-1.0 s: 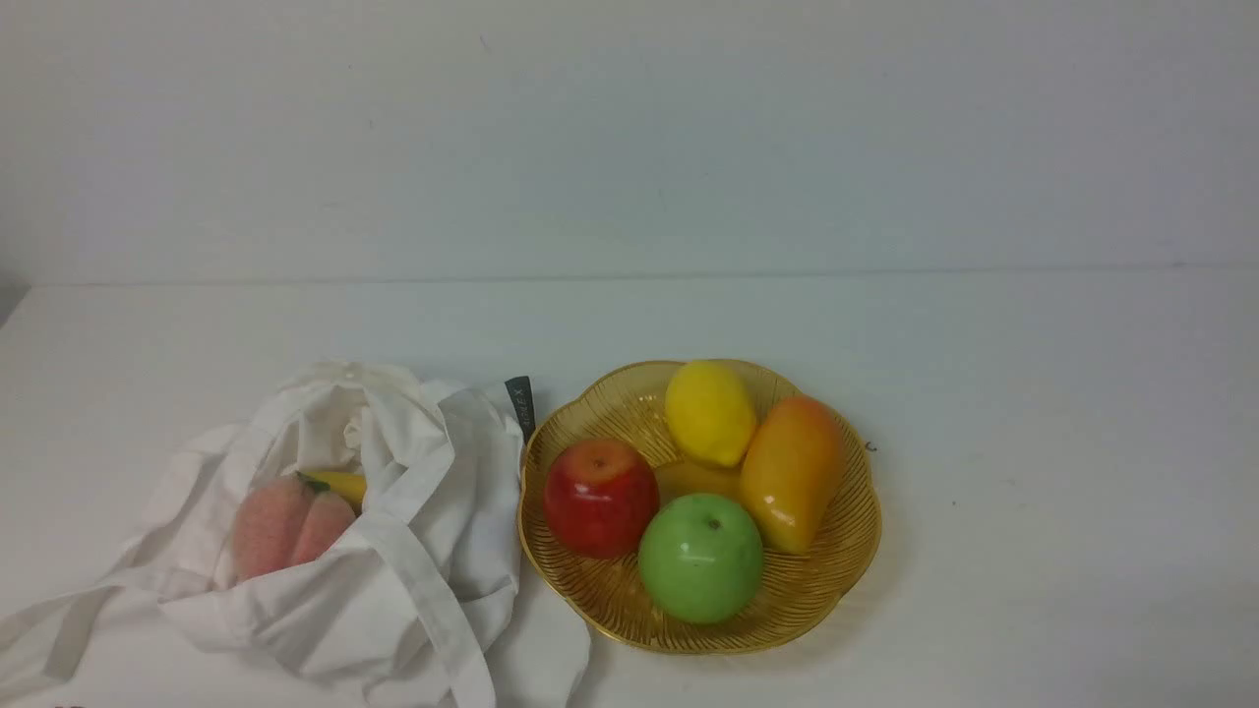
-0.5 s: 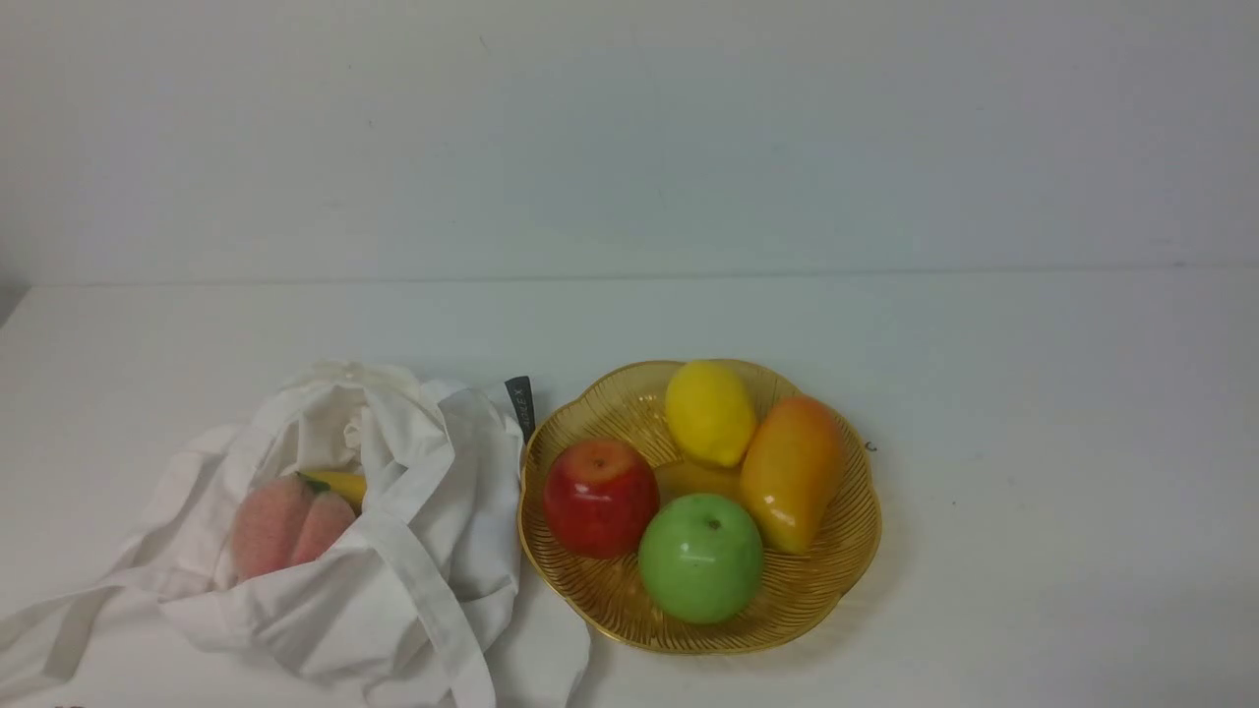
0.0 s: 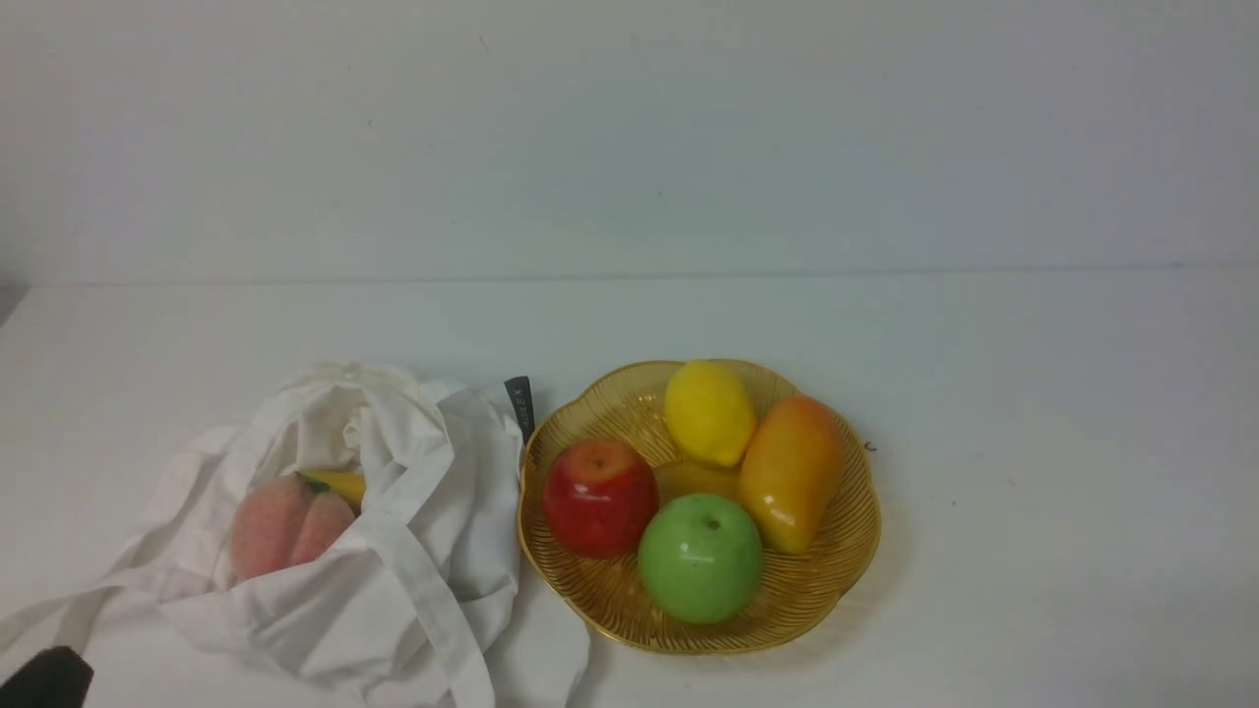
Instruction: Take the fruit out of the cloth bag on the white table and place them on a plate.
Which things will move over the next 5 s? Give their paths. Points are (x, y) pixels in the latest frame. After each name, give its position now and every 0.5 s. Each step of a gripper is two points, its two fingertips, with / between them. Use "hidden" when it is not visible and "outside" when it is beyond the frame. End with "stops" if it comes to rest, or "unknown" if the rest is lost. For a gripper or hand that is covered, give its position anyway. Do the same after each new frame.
pink peach: (293, 531) (293, 531) (293, 531) (293, 531) (293, 531) (293, 531) (323, 477) (544, 408) (704, 396) (696, 431) (697, 438)
robot's left gripper: (64, 677)/(64, 677) outside (106, 564)/(106, 564) (193, 472)/(196, 472) (223, 465)/(300, 474) (251, 514)/(311, 519) (216, 420)/(281, 427) (516, 373)/(577, 388) (670, 365)/(726, 375) (648, 375)/(738, 395) (509, 176)/(521, 181)

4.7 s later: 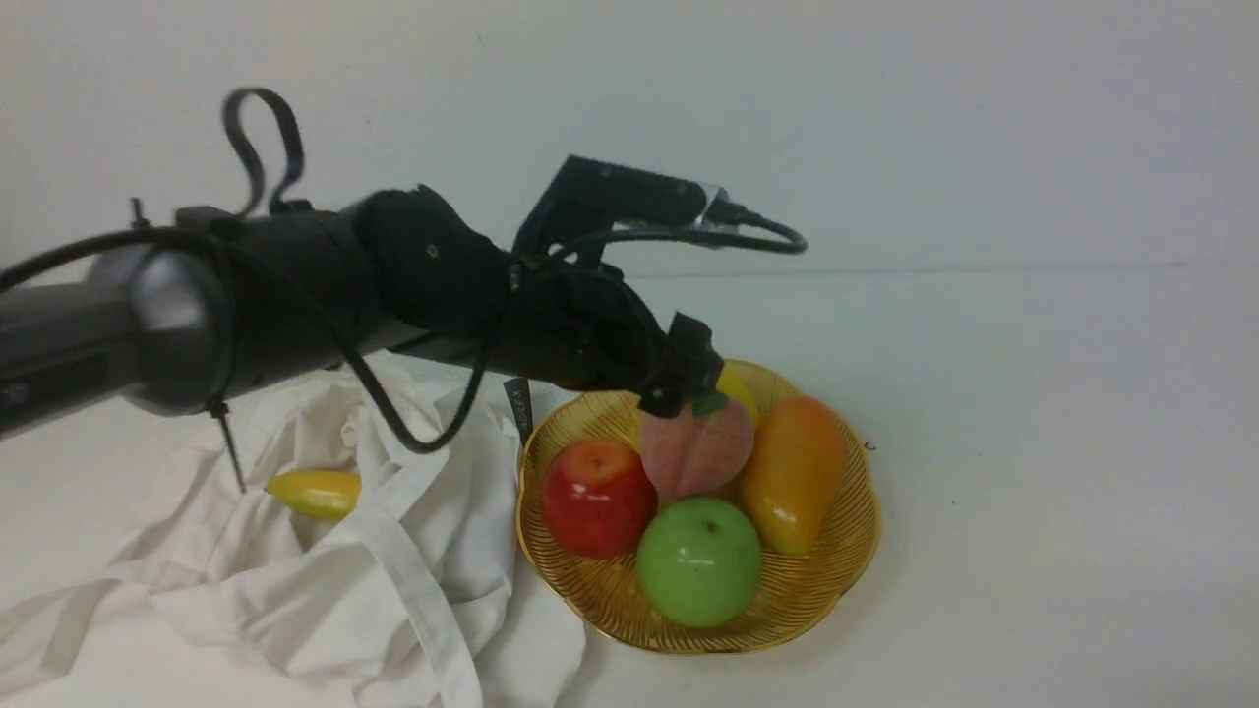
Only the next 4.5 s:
robot's left gripper: (629, 339)/(715, 371) (331, 97)/(331, 97) (79, 346)/(79, 346) outside outside outside outside stops

